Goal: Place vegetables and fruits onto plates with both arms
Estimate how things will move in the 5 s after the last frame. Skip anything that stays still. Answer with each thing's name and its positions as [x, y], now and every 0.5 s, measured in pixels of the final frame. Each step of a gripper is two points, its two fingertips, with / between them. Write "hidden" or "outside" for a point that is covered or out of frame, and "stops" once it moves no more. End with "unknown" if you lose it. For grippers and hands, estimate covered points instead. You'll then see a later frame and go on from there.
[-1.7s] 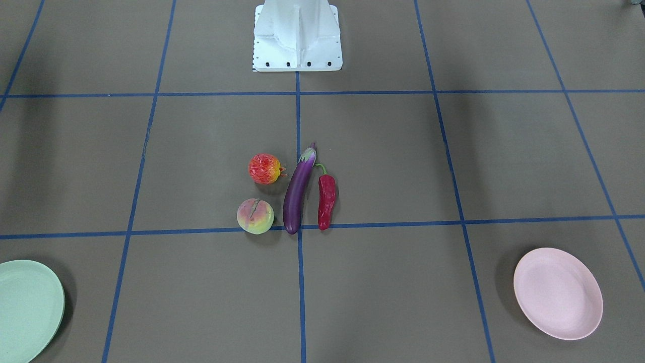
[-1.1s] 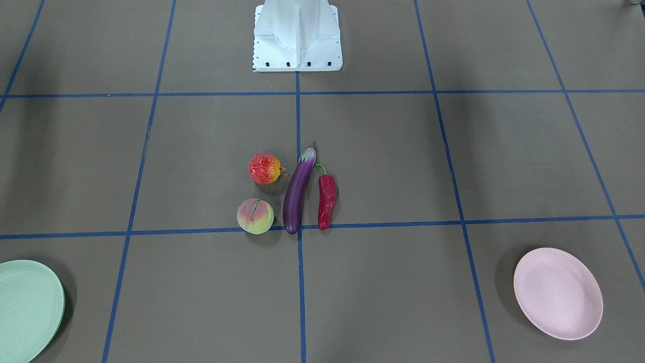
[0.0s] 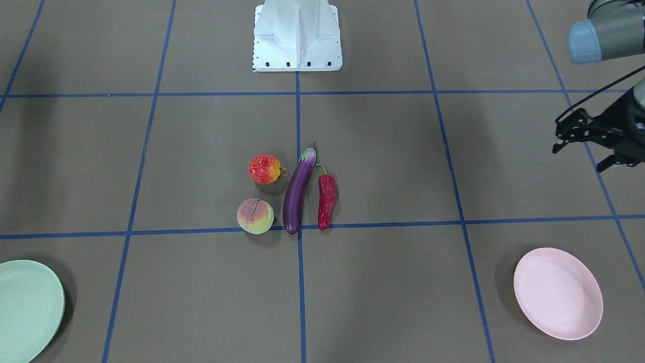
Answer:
red chili pepper: [326, 198] [326, 198] [326, 198] [326, 198] [326, 198] [326, 198] [328, 199] [348, 215] [410, 236] [475, 257] [540, 276]
robot's left gripper: [598, 169]/[556, 152] [470, 184]/[432, 171] [389, 196]/[352, 188] [350, 208]/[313, 203] [346, 215]/[314, 211] [341, 213]/[316, 209] [330, 211]/[321, 210] [353, 227]/[342, 226] [401, 249]/[390, 249] [482, 271]/[470, 270] [570, 292]/[557, 292]
robot's right gripper: outside outside outside outside outside outside outside outside [22, 166]/outside [117, 182]/[69, 187] [189, 204]/[145, 206]

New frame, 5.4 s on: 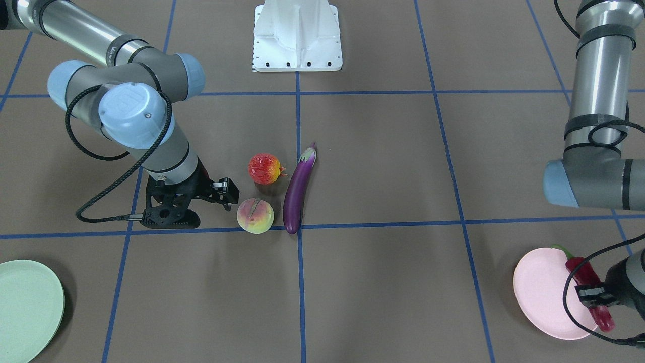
red chili pepper: [590, 290] [584, 290] [579, 290] [574, 289] stops
pink-yellow peach: [255, 216] [255, 216] [255, 216] [255, 216] [255, 216] [255, 216] [255, 216] [254, 220] [252, 224] [244, 229] [171, 244]
robot's left gripper: [599, 303]/[586, 303] [589, 303]/[576, 303] [606, 304]/[572, 301] [620, 304]/[571, 300] [618, 308]/[569, 304] [605, 307]/[557, 304] [604, 307]/[555, 304] [603, 307]/[554, 305] [578, 306]/[530, 305] [476, 275]/[434, 273] [365, 215]/[326, 216]
robot's right gripper: [226, 208]/[185, 208] [247, 201]/[207, 201] [260, 204]/[220, 204] [268, 216]/[228, 216] [272, 222]/[233, 222] [274, 222]/[235, 222] [273, 220]/[235, 220] [273, 220]/[240, 219] [279, 222]/[245, 219] [265, 232]/[228, 229] [201, 248]/[161, 247]

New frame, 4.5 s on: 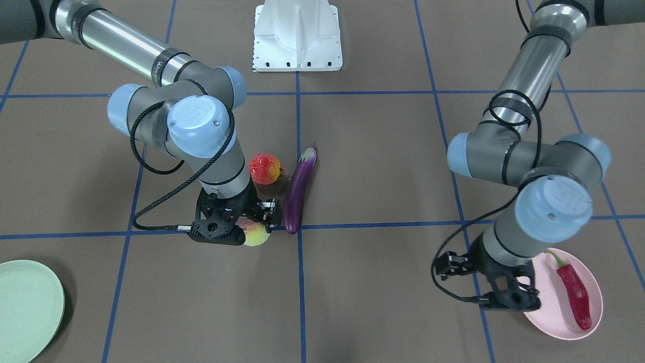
purple eggplant: [297, 191] [297, 191] [297, 191] [297, 191] [297, 191] [297, 191] [296, 191] [318, 204] [360, 223] [438, 236] [516, 250]
pink-yellow peach: [251, 228] [178, 242] [104, 257] [48, 269] [16, 278] [8, 279] [3, 279] [7, 281] [15, 283] [20, 284] [25, 284]
robot's left gripper: [486, 279]/[444, 277] [373, 220]/[334, 221] [316, 189]/[279, 190] [305, 190]/[269, 192] [312, 201]/[276, 204] [308, 202]/[280, 204] [299, 202]/[283, 203] [315, 217]/[298, 218] [364, 227]/[345, 227] [441, 231]/[422, 230] [524, 257]/[504, 254]
robot's right gripper: [267, 231]/[231, 228] [210, 247]/[171, 245] [116, 260]/[73, 264] [63, 266]/[18, 274] [30, 275]/outside [11, 278]/outside [5, 279]/outside [13, 282]/outside [35, 281]/outside [37, 285]/outside [47, 287]/outside

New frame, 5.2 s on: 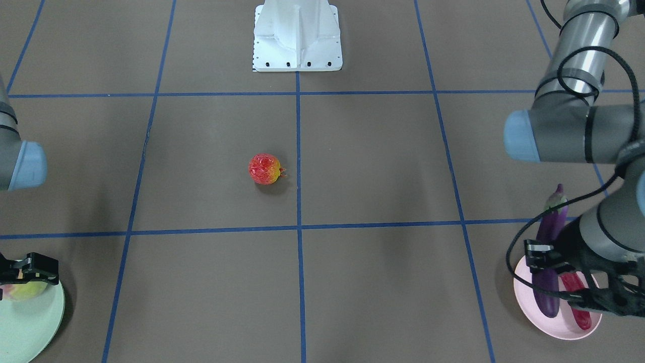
purple eggplant: [547, 255] [547, 269] [547, 282] [546, 295] stops
red-yellow pomegranate: [265, 168] [265, 168] [265, 168] [265, 168] [265, 168] [265, 168] [265, 168] [265, 168] [262, 172] [221, 191] [138, 225]
robot's left gripper: [553, 273]/[533, 269] [578, 302]/[558, 300] [567, 310]/[548, 309] [574, 312]/[536, 310] [580, 316]/[530, 313] [576, 310]/[525, 306] [577, 299]/[523, 296] [577, 296]/[523, 293] [576, 296]/[522, 293] [575, 295]/[521, 292] [576, 252]/[525, 247]
robot's right gripper: [55, 279]/[4, 293] [99, 230]/[52, 237] [157, 190]/[114, 194] [212, 168]/[172, 170] [263, 163]/[225, 164] [283, 175]/[246, 173] [286, 175]/[250, 173] [283, 175]/[248, 174] [279, 179]/[249, 177] [265, 187]/[232, 185] [170, 228]/[130, 229]

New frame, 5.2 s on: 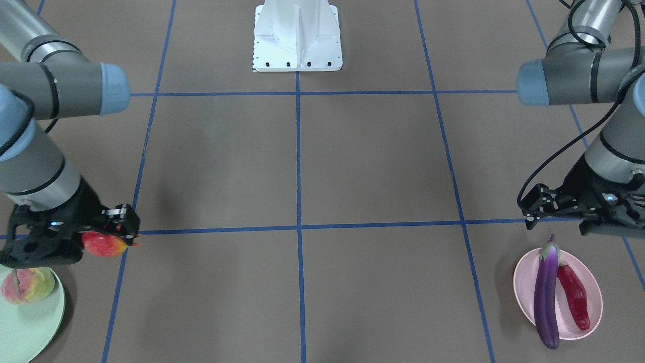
red-yellow pomegranate: [105, 239] hidden hidden hidden [1, 337] stops
robot's left gripper: [579, 232]/[529, 226] [585, 206]/[536, 200] [590, 198]/[543, 193] [590, 199]/[543, 194] [591, 199]/[544, 195] [594, 197]/[547, 193] [615, 187]/[567, 181] outside/[599, 156] outside/[641, 136] outside outside
robot's right gripper: [123, 244]/[80, 248] [33, 296]/outside outside outside outside outside outside outside outside outside outside

